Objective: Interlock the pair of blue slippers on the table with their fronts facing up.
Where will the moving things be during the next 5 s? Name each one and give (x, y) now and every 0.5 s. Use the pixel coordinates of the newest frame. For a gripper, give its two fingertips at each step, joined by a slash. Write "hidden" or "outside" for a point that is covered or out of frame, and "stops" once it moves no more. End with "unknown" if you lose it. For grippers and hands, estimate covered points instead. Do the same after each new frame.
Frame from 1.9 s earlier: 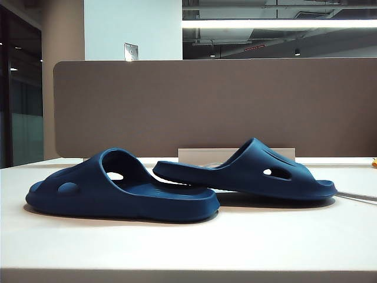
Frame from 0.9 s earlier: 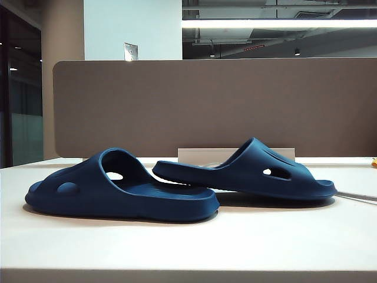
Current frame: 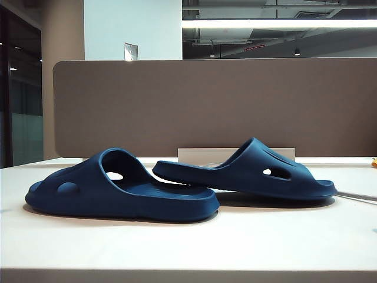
blue slipper: (121, 190) (121, 190) (121, 190) (121, 190) (121, 190) (121, 190) (121, 190) (122, 189) (123, 189) (124, 186) (126, 183)
robot's left gripper: outside (66, 120)/(72, 109) (58, 151)/(64, 138) (53, 165)/(63, 146) (60, 176)/(68, 155) (60, 185)/(68, 164) (61, 184)/(68, 165) (62, 180)/(67, 167) (64, 174)/(65, 173) (66, 168)/(67, 166) (69, 162)/(69, 161)
robot's right gripper: outside outside outside outside outside (362, 99)/(376, 118) (310, 89)/(324, 112) (295, 105)/(307, 129) (295, 127)/(307, 149) (298, 154)/(313, 178) (296, 156)/(310, 180)

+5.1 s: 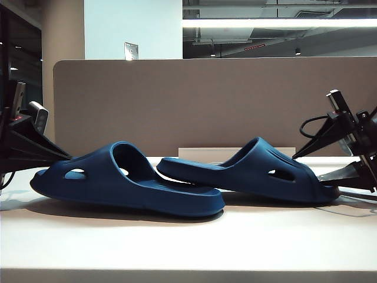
blue slipper: (126, 182) (124, 182) (119, 181) (114, 181) (108, 176) (113, 170) (119, 164) (123, 163) (129, 167) (133, 170) (142, 172)
blue slipper: (253, 173) (252, 168) (250, 157) (248, 145) (244, 125) (238, 125) (230, 131) (219, 141) (205, 153) (202, 160) (193, 154)
robot's left gripper: (69, 162)/(69, 160) (69, 162)/(69, 160) (69, 165)/(70, 163) (69, 168)/(70, 166) (59, 163)/(59, 162) (70, 145)/(70, 143) (76, 141)/(77, 139) (82, 138)/(82, 137) (91, 144)/(91, 142) (93, 150)/(93, 149) (103, 153)/(103, 151)
robot's right gripper: (295, 159)/(308, 183) (292, 162)/(293, 165) (290, 158)/(290, 160) (288, 133)/(288, 135) (283, 102)/(283, 104) (274, 101)/(274, 102) (269, 109)/(269, 111) (258, 119)/(258, 121) (238, 146)/(239, 148) (235, 157)/(235, 159) (226, 141)/(226, 143)

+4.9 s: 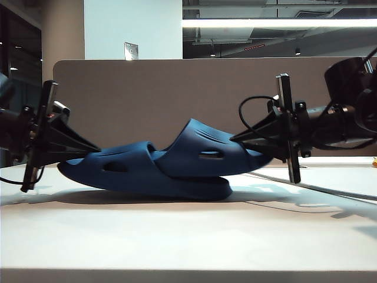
blue slipper: (141, 172) (143, 173) (145, 173) (145, 175) (144, 179) (144, 182) stops
robot's left gripper: (100, 152)/(101, 151) (104, 155)/(104, 153) (105, 155)/(107, 149) (95, 159)/(97, 152) (89, 169)/(95, 150) (65, 141)/(69, 125) (53, 24)/(54, 5) outside outside outside outside
robot's right gripper: (229, 142)/(229, 144) (220, 146)/(221, 147) (218, 140)/(222, 153) (240, 127)/(245, 158) (251, 119)/(256, 151) (266, 74)/(269, 105) outside/(277, 4) outside outside outside outside

